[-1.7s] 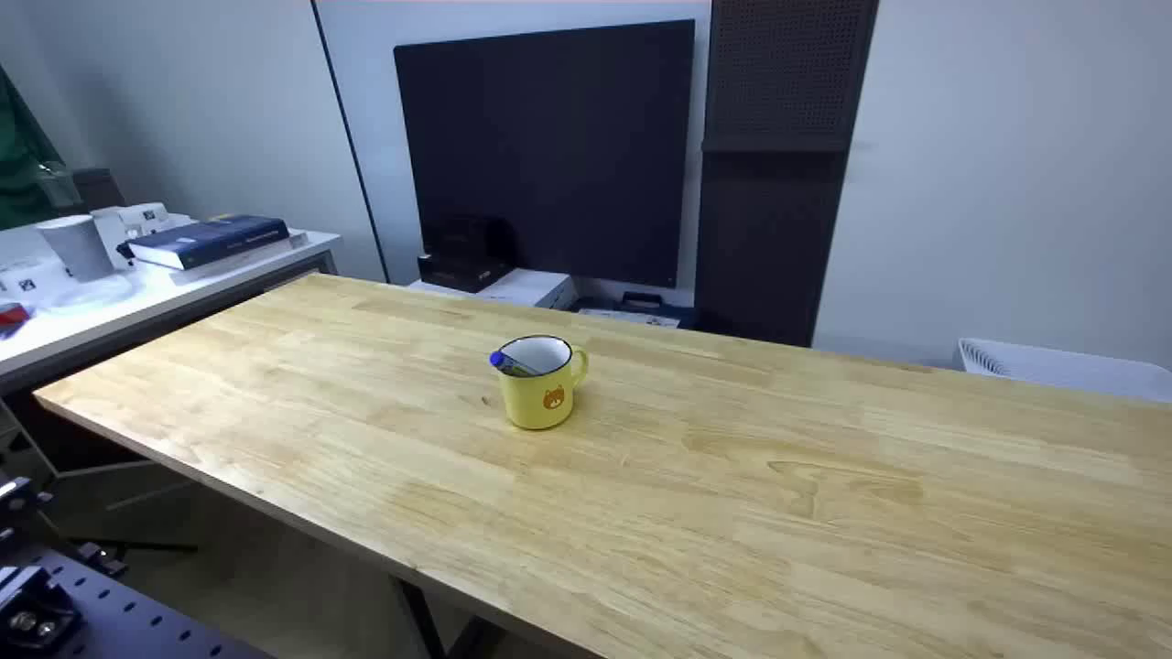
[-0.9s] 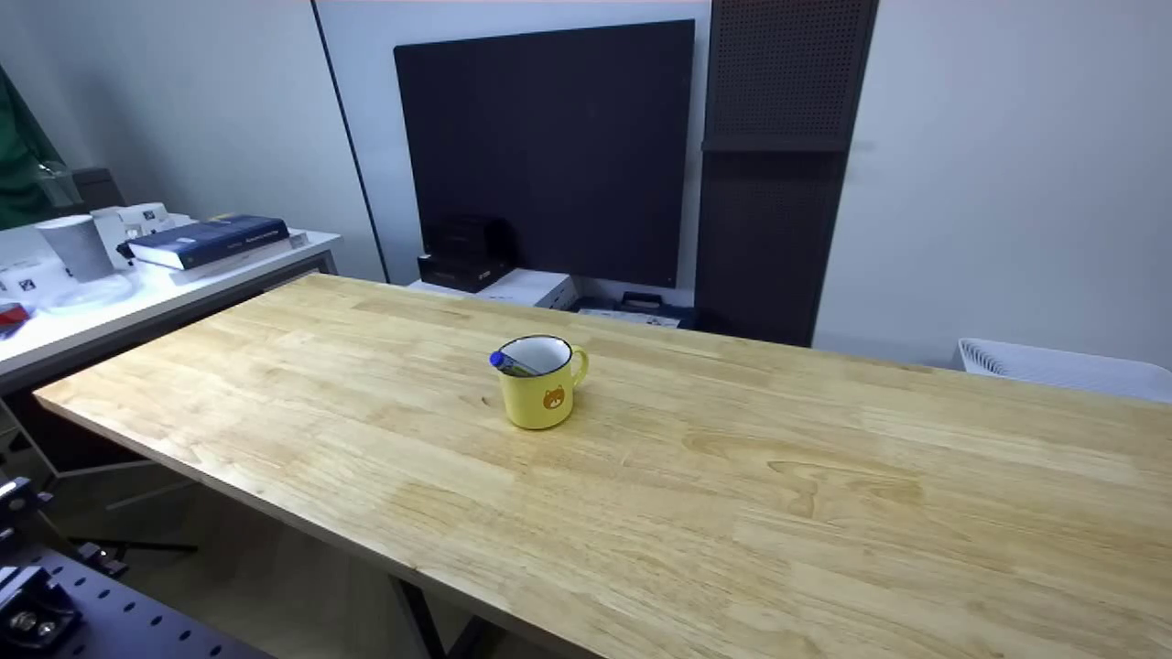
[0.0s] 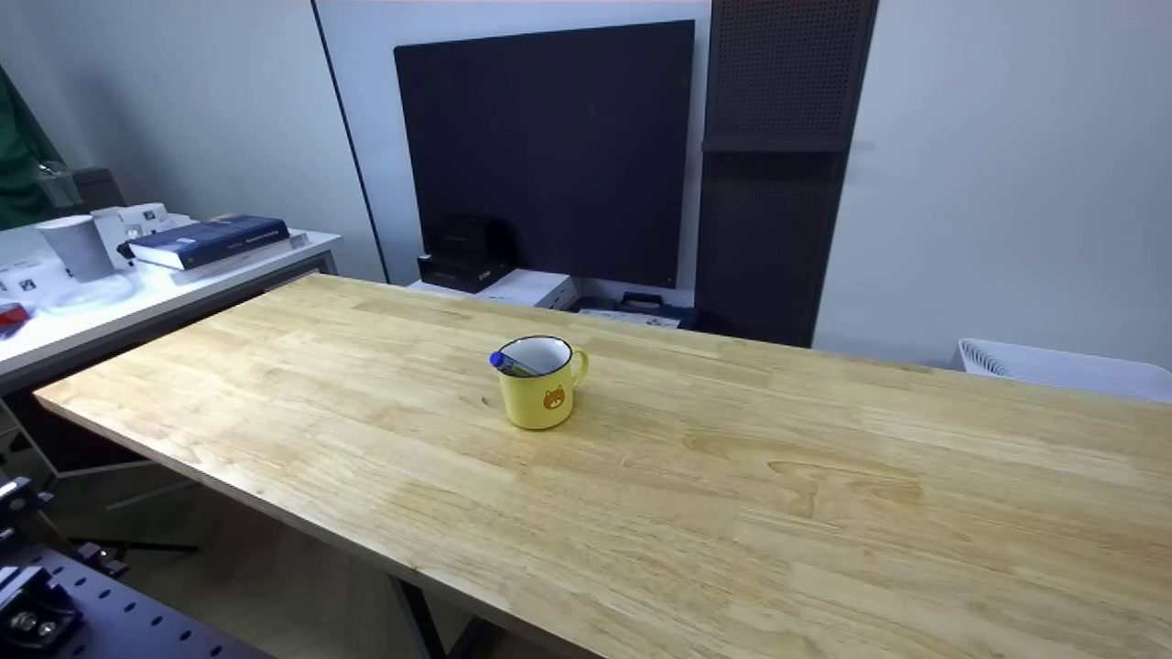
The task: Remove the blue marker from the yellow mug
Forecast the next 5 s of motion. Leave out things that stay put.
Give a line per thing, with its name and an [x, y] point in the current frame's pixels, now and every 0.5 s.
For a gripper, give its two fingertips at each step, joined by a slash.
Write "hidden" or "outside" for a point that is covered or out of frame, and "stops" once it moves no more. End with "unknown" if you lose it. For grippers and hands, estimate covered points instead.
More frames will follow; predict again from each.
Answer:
gripper: outside outside/[379, 3] [575, 23]/[493, 51] [583, 34]/[504, 56] [567, 179]/[491, 168] [587, 265]/[514, 257] [553, 291]/[488, 284] [549, 297]/[485, 291] [523, 325]/[460, 318] [517, 351]/[454, 342] [512, 374]/[456, 363]

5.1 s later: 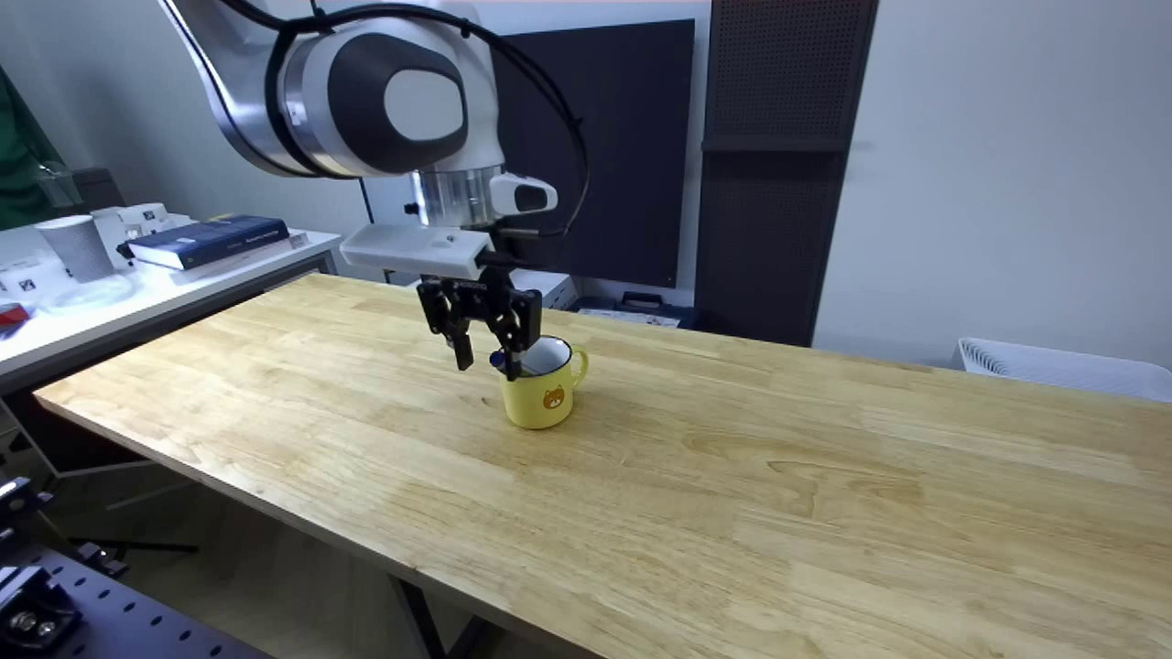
gripper: [515, 375]/[469, 366] [529, 368]/[514, 365] [524, 364]/[524, 364] [526, 341]/[499, 338] [539, 330]/[475, 320] [563, 359]/[487, 345] [574, 387]/[497, 371] [585, 380]/[507, 368] [591, 364]/[515, 355] [579, 349]/[507, 342] [572, 353]/[505, 346]

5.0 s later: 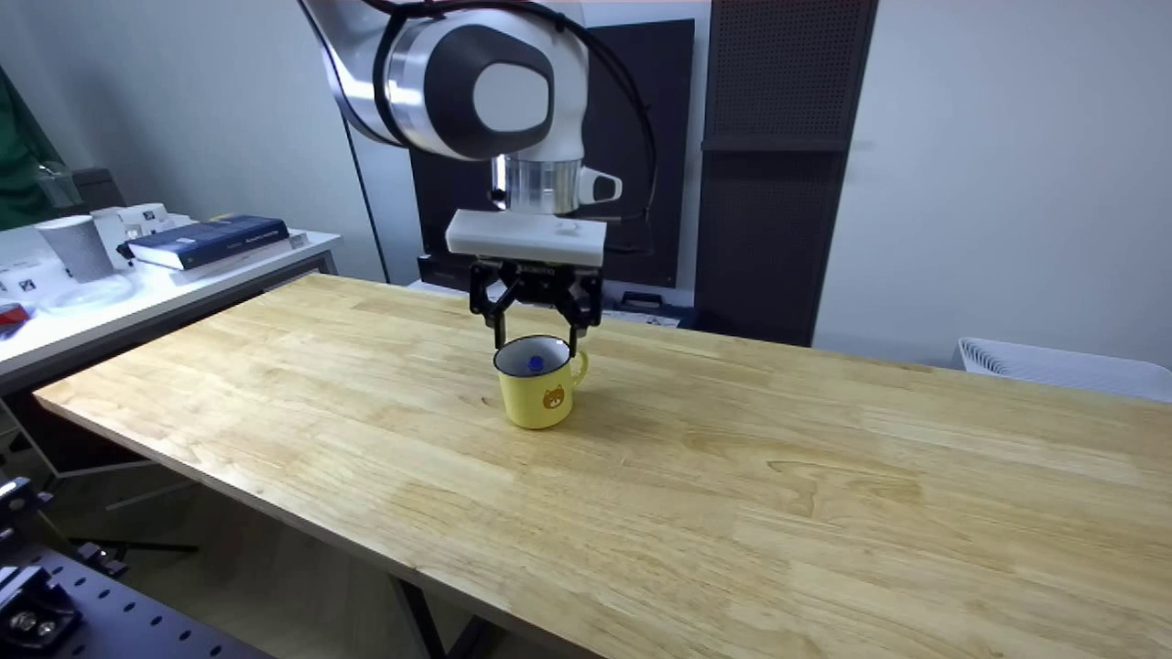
blue marker: [537, 377] [535, 377] [528, 374] [523, 335] [524, 266] [565, 263] [613, 339] [654, 367] [681, 383] [659, 387] [636, 391]
gripper: [572, 353]/[505, 346] [547, 368]/[517, 364] [533, 368]/[517, 365] [529, 331]/[512, 328] [522, 250]/[503, 247] [572, 249]/[551, 247] [619, 328]/[596, 326] [667, 362]/[645, 359] [688, 382]/[669, 380] [657, 383]/[640, 383] [636, 385]/[606, 382]

